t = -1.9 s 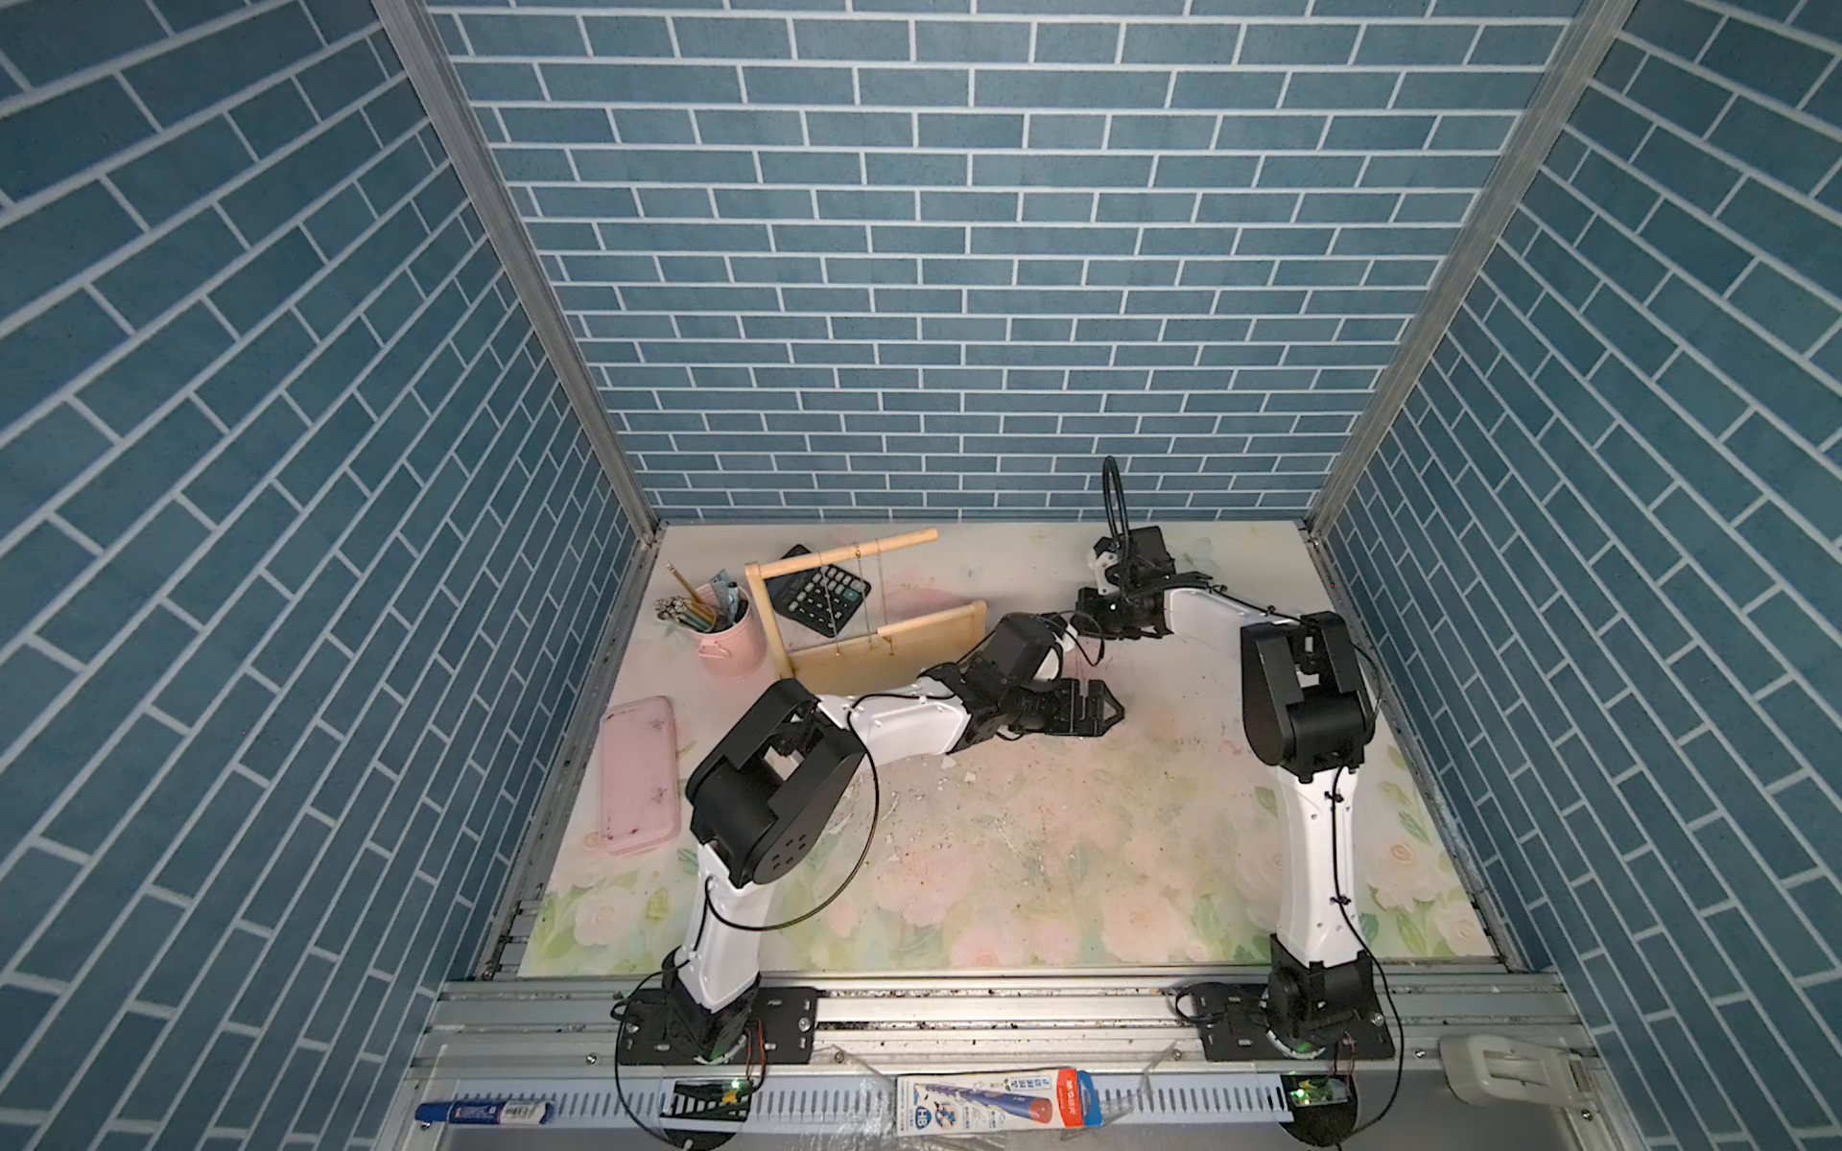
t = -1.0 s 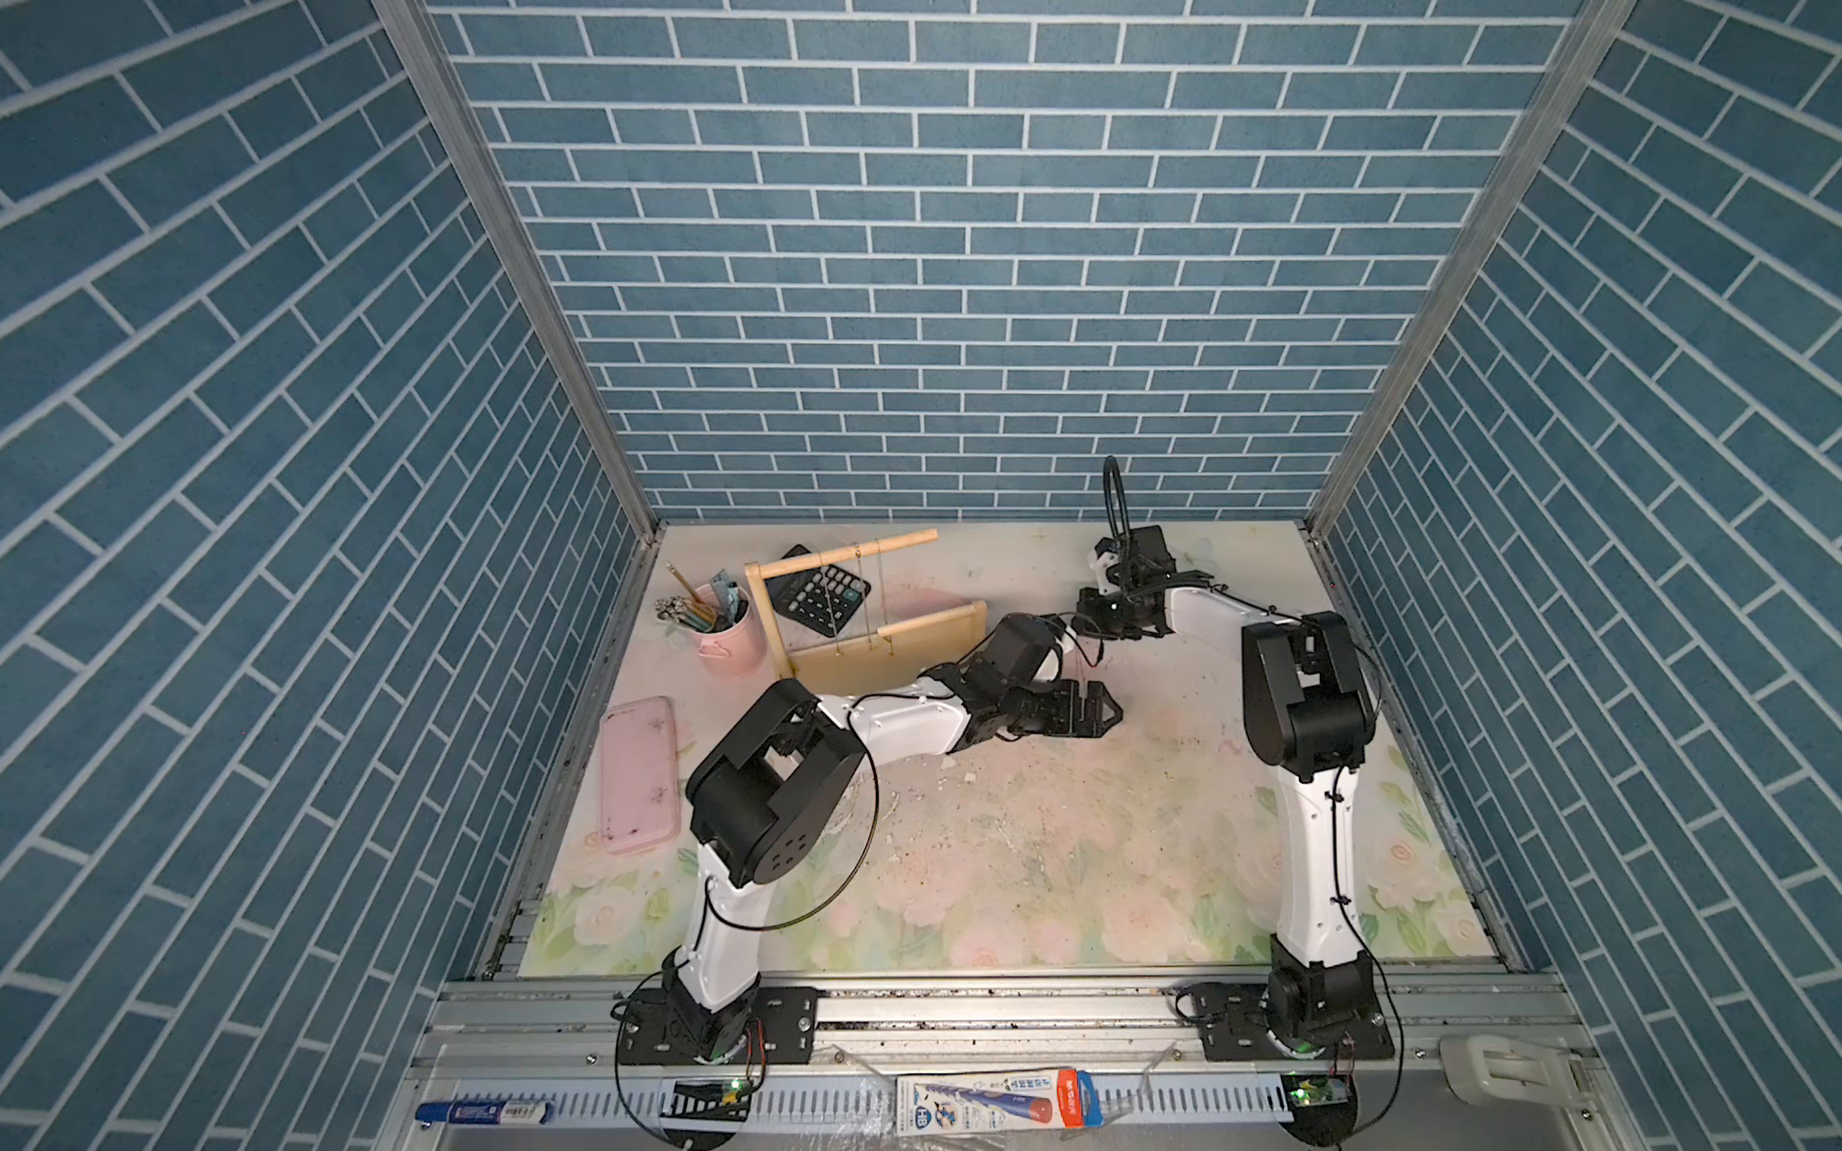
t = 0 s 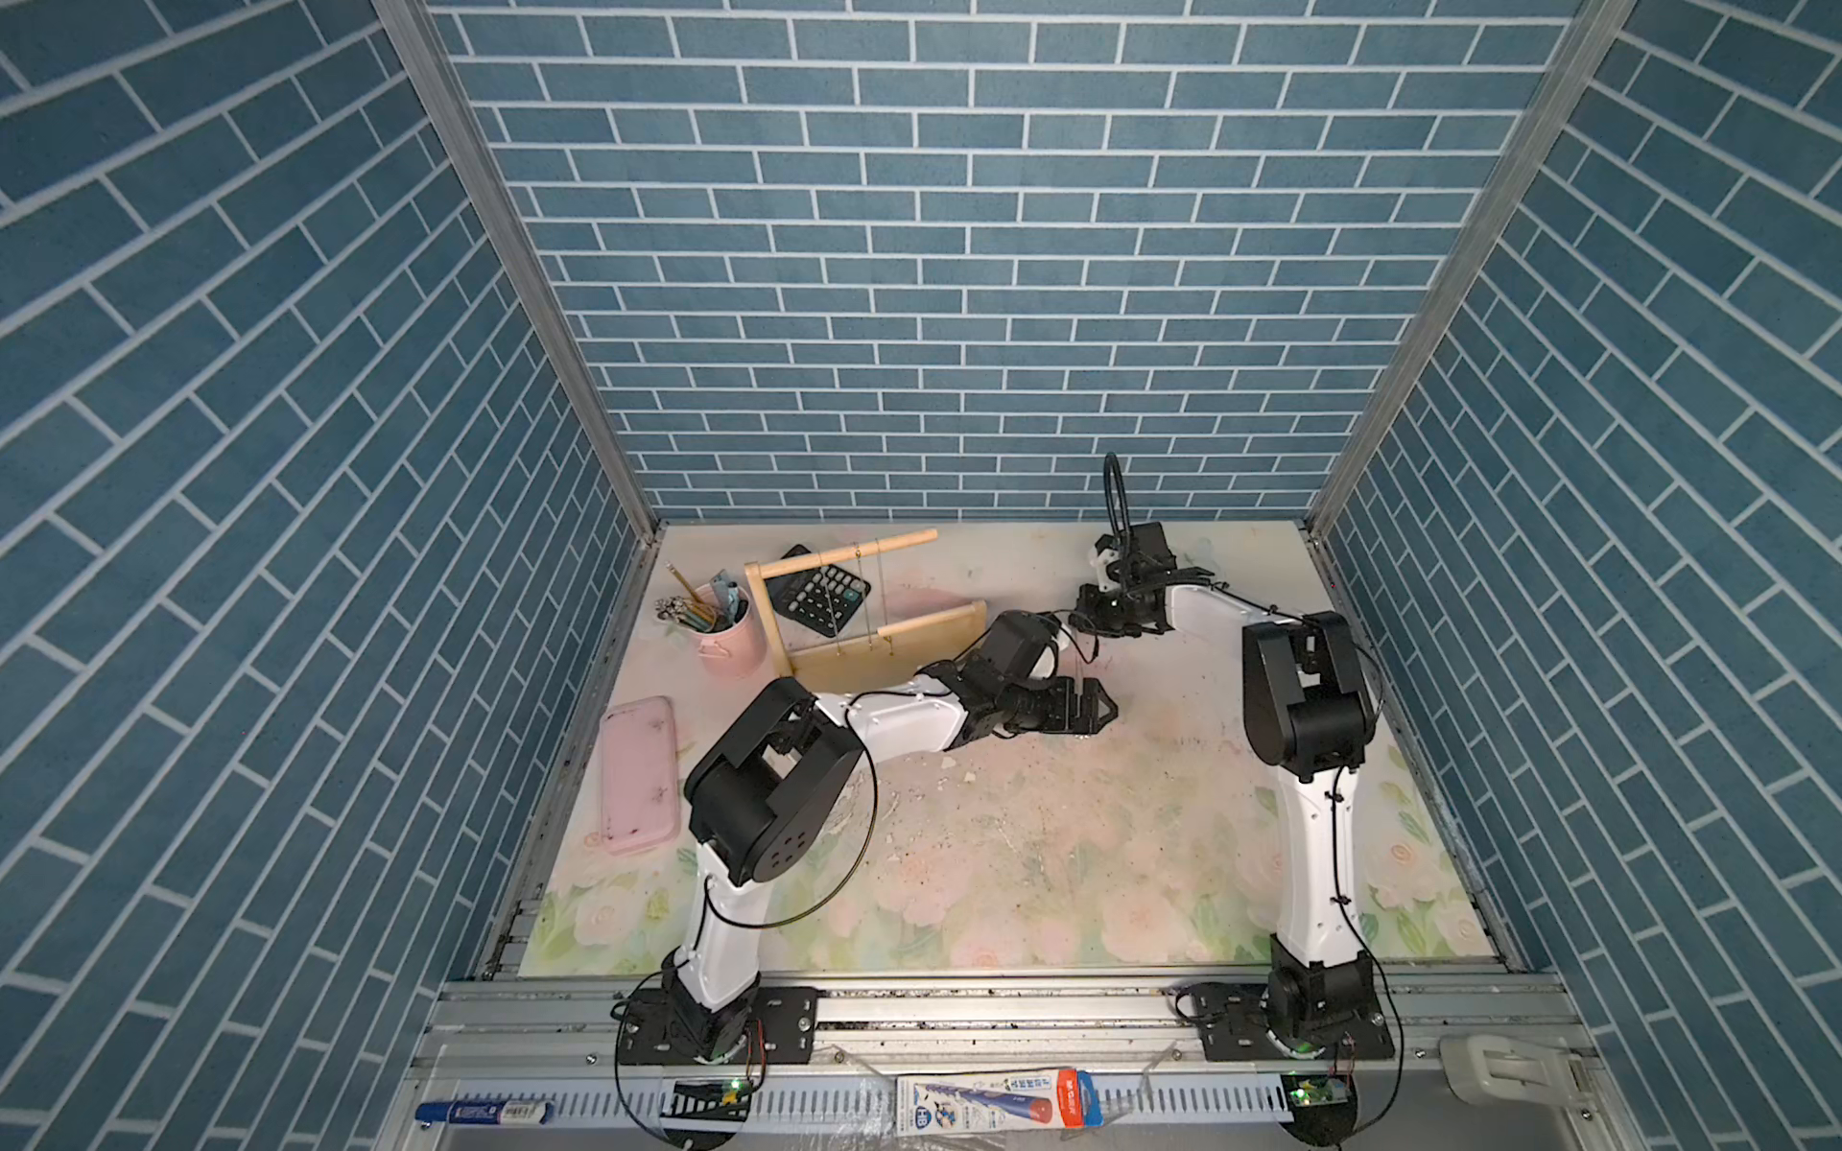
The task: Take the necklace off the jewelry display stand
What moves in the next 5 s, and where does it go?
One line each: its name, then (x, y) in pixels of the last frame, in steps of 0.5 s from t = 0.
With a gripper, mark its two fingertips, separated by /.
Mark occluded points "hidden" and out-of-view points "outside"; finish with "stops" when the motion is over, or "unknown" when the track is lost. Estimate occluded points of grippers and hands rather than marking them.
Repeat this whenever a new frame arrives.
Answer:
robot's left gripper: (1059, 712)/(1115, 712) (1059, 706)/(1116, 705) (1076, 697)/(1131, 692) (1084, 699)/(1137, 691) (1087, 699)/(1142, 694) (1039, 637)/(1108, 652) (828, 600)/(898, 585) (795, 632)/(843, 592) stops
robot's right gripper: (1070, 620)/(1077, 622) (1068, 620)/(1080, 622) (1066, 620)/(1082, 623) (1062, 618)/(1088, 622) (1076, 582)/(1117, 590) (1102, 524)/(1148, 535) (1014, 491)/(1061, 491) (936, 545)/(976, 539) (889, 565)/(917, 558) (880, 567)/(899, 562) (875, 561)/(888, 558)

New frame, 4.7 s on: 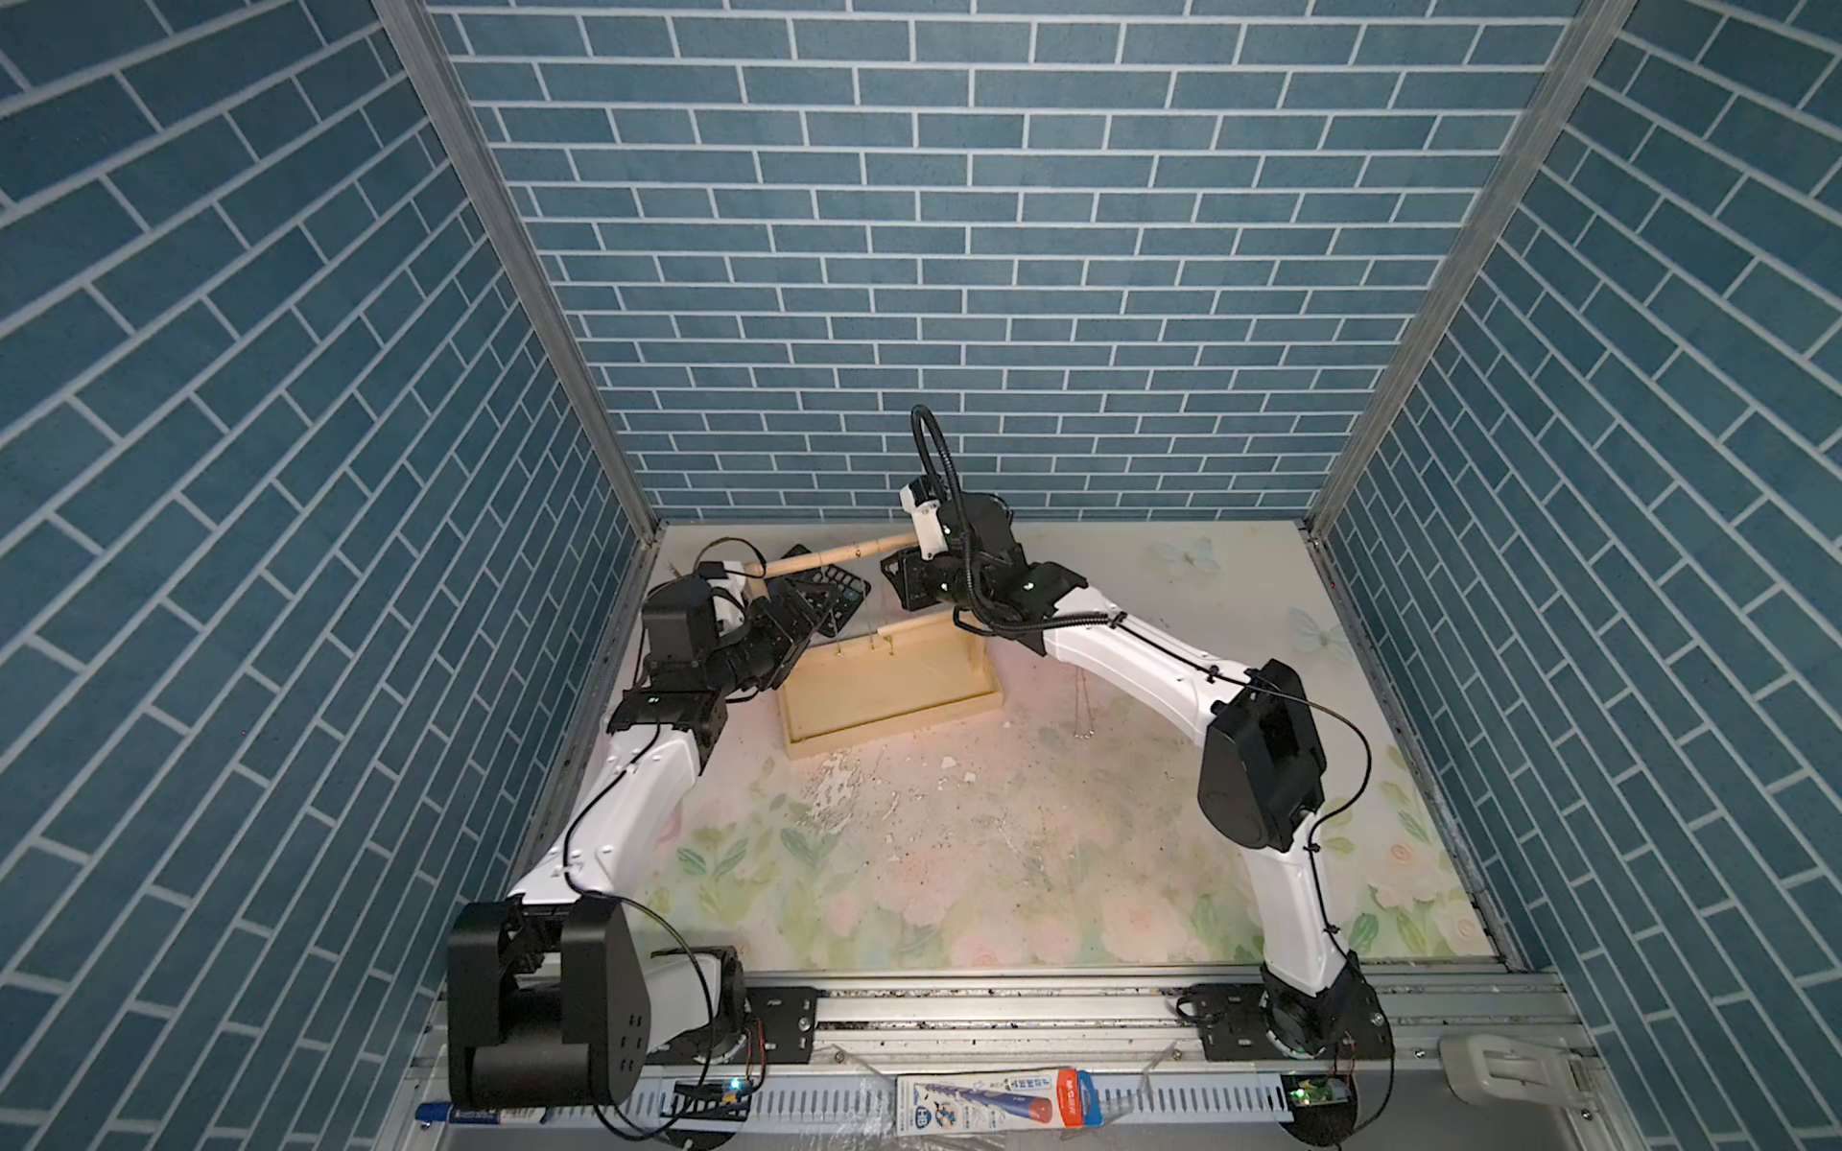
thin chain necklace with pendant: (878, 596) (878, 596) (878, 596) (878, 596) (878, 596) (880, 596) (884, 595) (887, 593) (891, 592) (902, 589) (924, 582)
robot's right gripper: (879, 567)/(895, 562) (872, 563)/(883, 560) (871, 565)/(876, 564) (874, 563)/(874, 563) (874, 563)/(875, 562) (878, 556)/(879, 556) (881, 554)/(882, 554) (884, 545)/(885, 545) (887, 537)/(888, 537) (900, 525)/(901, 525) (916, 506)/(916, 505)

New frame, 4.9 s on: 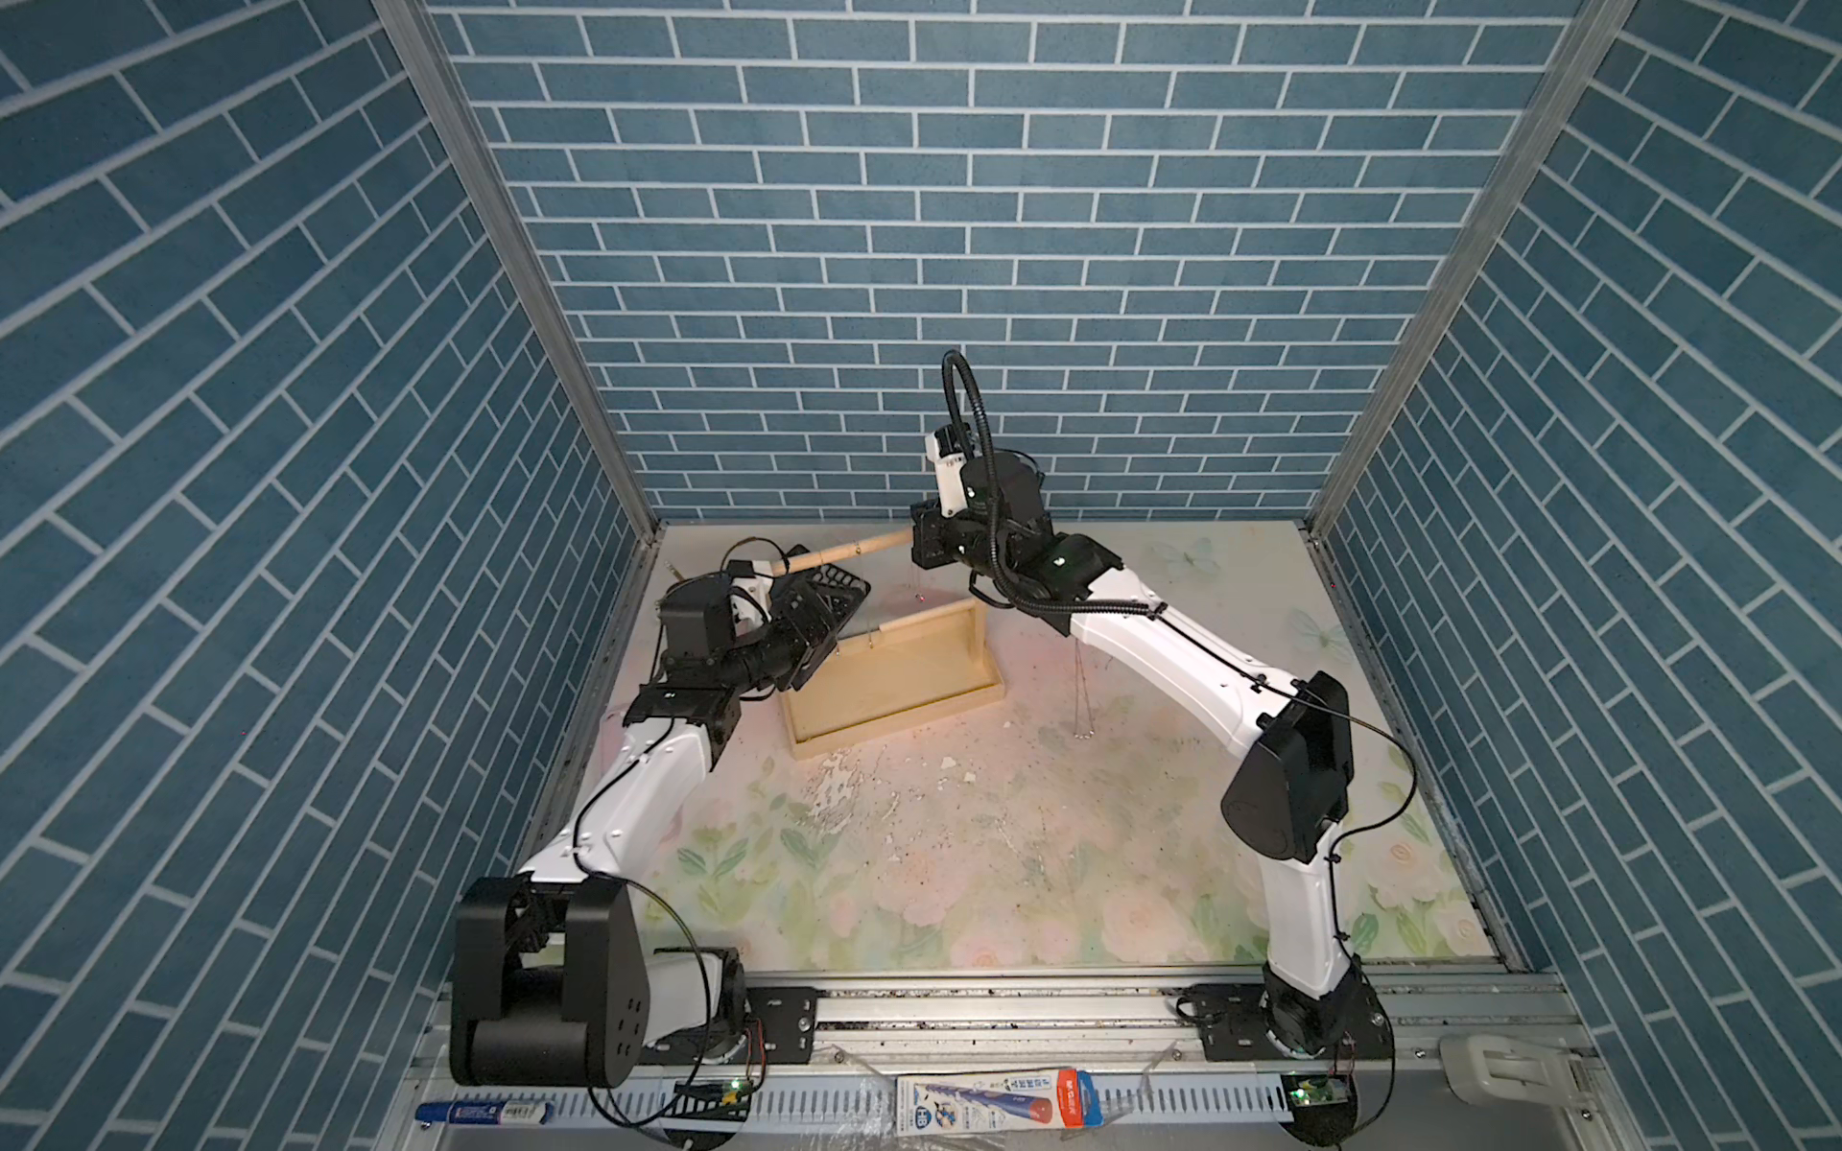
thin chain necklace with pendant: (918, 584) (947, 575) (976, 564) (1004, 551) (1031, 547) (1048, 547) stops
robot's left gripper: (836, 638)/(862, 595) (846, 641)/(874, 600) (862, 640)/(893, 603) (910, 640)/(952, 615) (979, 623)/(1022, 606) (1013, 589)/(1051, 574) (1036, 564)/(1065, 560) stops
robot's right gripper: (913, 508)/(913, 508) (941, 489)/(942, 488) (972, 488)/(973, 488) (1010, 471)/(1011, 471) (1045, 457)/(1045, 457) (1057, 457)/(1058, 457) stops

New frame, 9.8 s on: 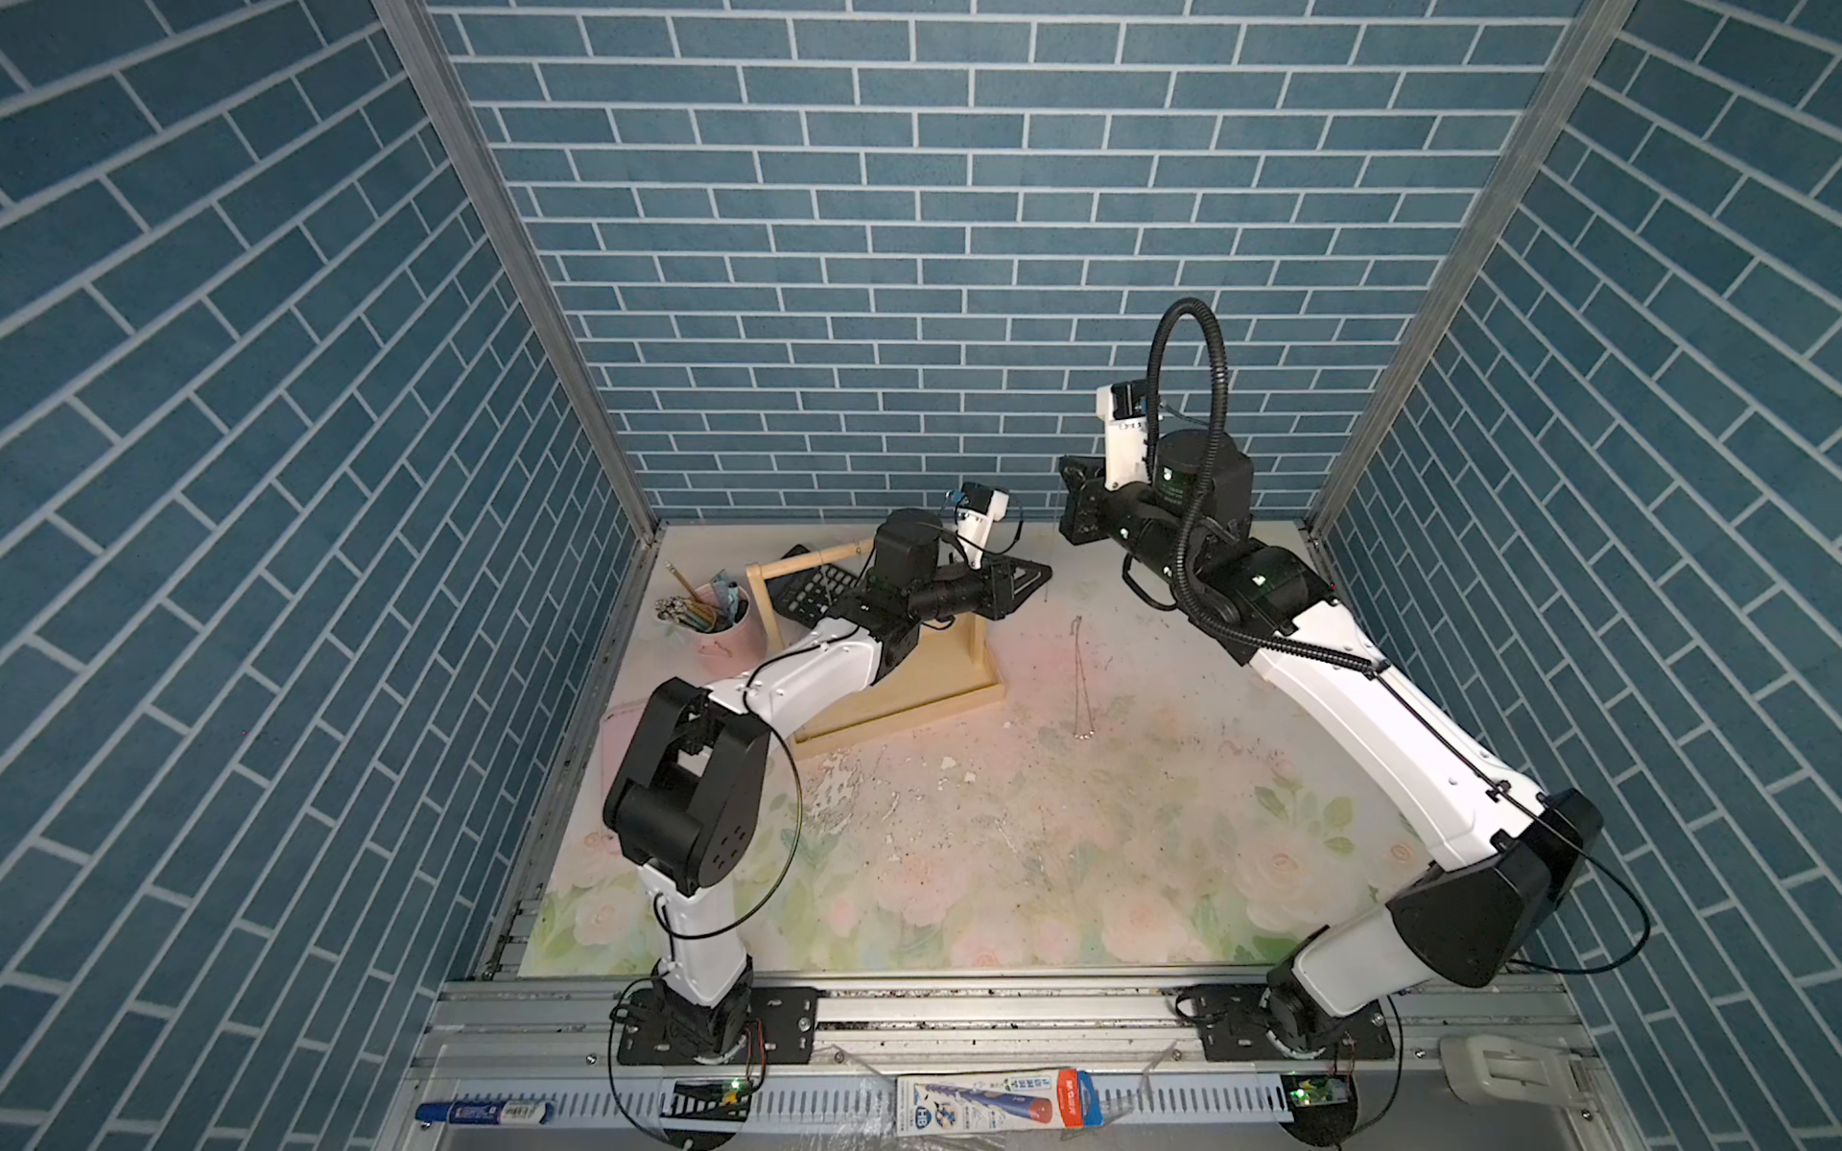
thin chain necklace with pendant: (1053, 555) (1053, 555) (1053, 555) (1053, 555) (1053, 555) (1053, 555) (1056, 555) (1056, 555) (1064, 557) (1078, 565) (1095, 582)
robot's left gripper: (1039, 570)/(1051, 573) (1040, 567)/(1052, 570) (1040, 569)/(1052, 572) (1041, 573)/(1051, 575) (1041, 571)/(1053, 574) (1043, 571)/(1052, 573) (1045, 570)/(1051, 572) (1048, 569)/(1050, 570) (1052, 571)/(1052, 572) (1074, 586)/(1074, 586) (1088, 614)/(1089, 615)
robot's right gripper: (1063, 462)/(1064, 462) (1063, 462)/(1064, 462) (1063, 462)/(1064, 462) (1063, 462)/(1064, 462) (1063, 462)/(1064, 462) (1062, 465)/(1063, 465) (1064, 463)/(1065, 463) (1065, 465)/(1066, 464) (1068, 466)/(1069, 466) (1079, 475)/(1080, 475) (1105, 487)/(1106, 487)

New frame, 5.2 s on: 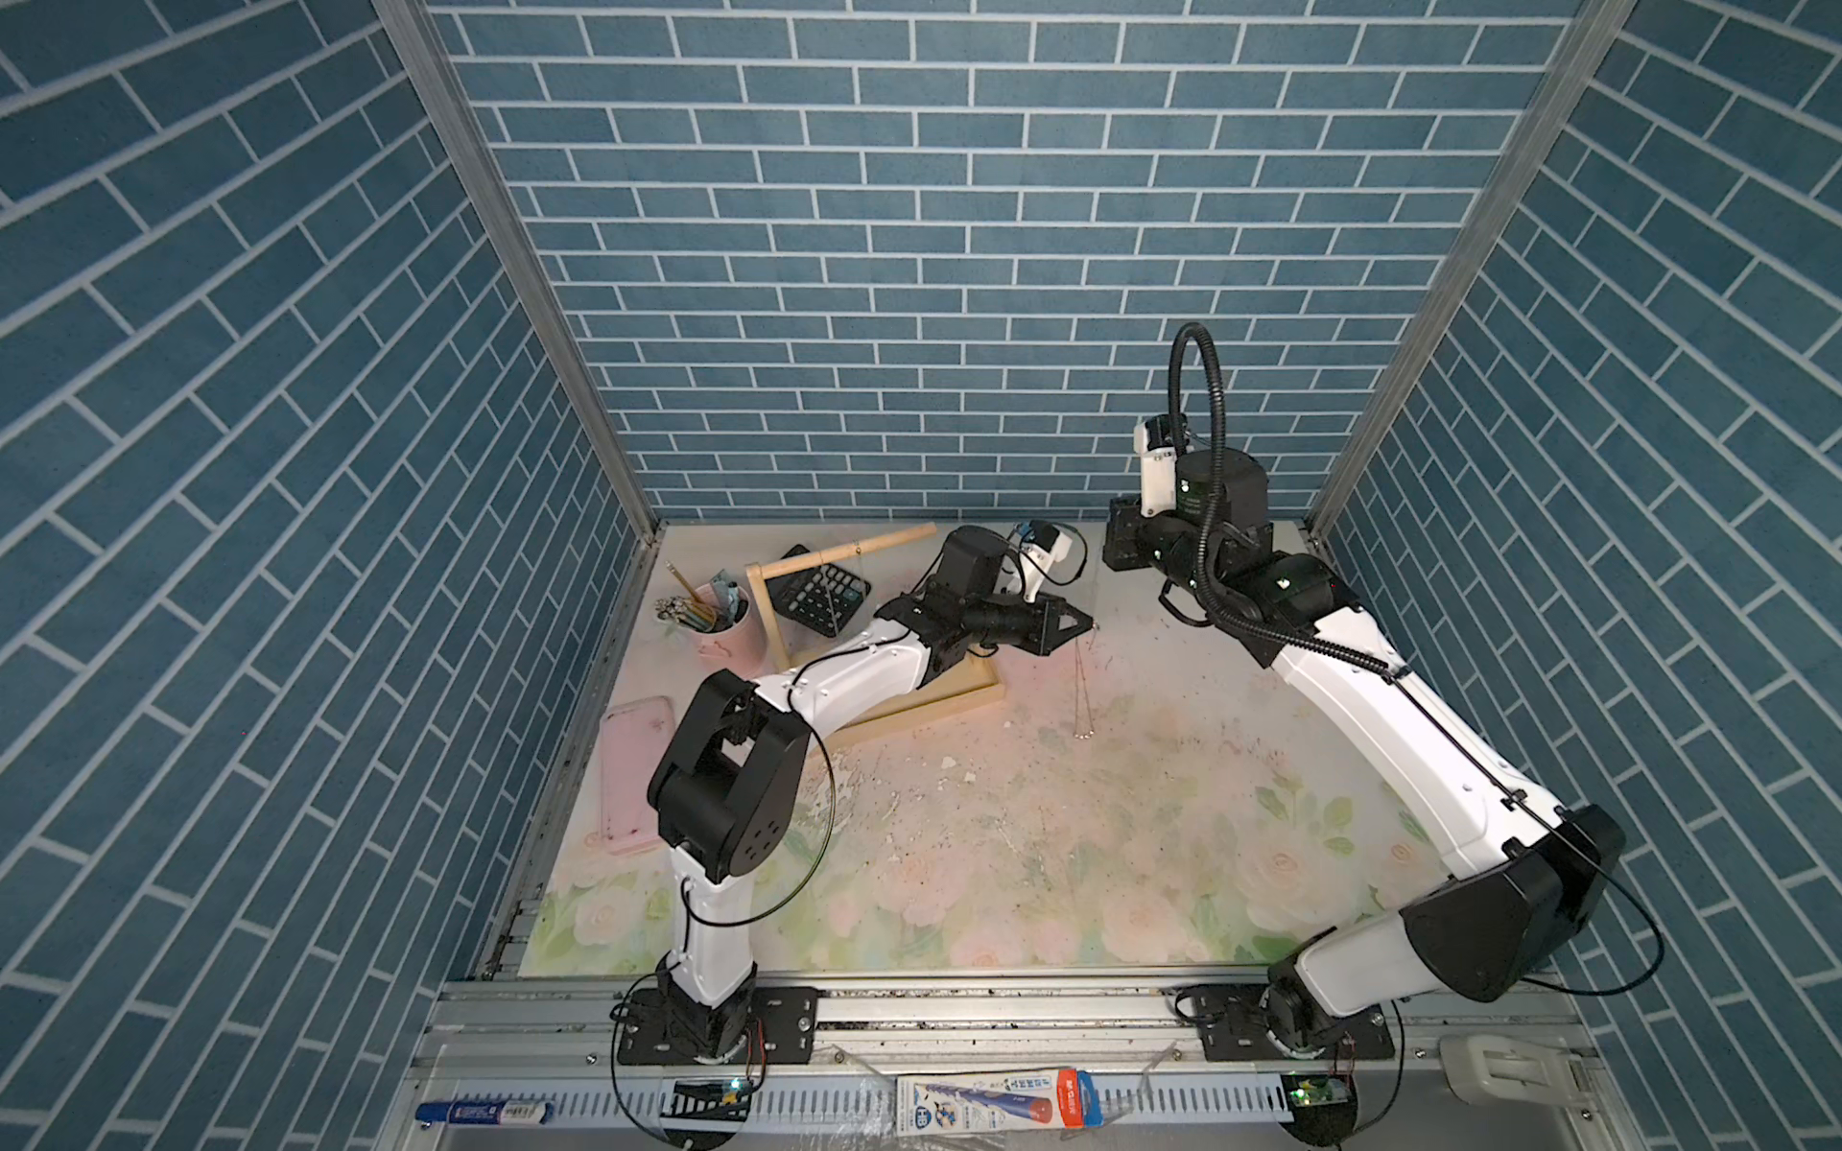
thin chain necklace with pendant: (1102, 590) (1114, 609) (1124, 624) (1137, 638) (1151, 645) (1151, 653) (1146, 662) stops
robot's left gripper: (1091, 623)/(1092, 624) (1098, 646)/(1099, 647) (1104, 660)/(1105, 661) (1119, 681)/(1120, 681) (1130, 692)/(1131, 692) (1130, 699)/(1131, 699) (1129, 711)/(1130, 711) (1119, 718)/(1120, 718) (1124, 725)/(1125, 725) (1135, 732)/(1136, 732) (1144, 731)/(1145, 730)
robot's right gripper: (1114, 503)/(1115, 503) (1130, 524)/(1131, 524) (1144, 537)/(1145, 537) (1162, 564)/(1163, 564) (1181, 572)/(1182, 572) (1183, 585)/(1184, 585) (1177, 592)/(1178, 592) (1165, 599)/(1165, 599) stops

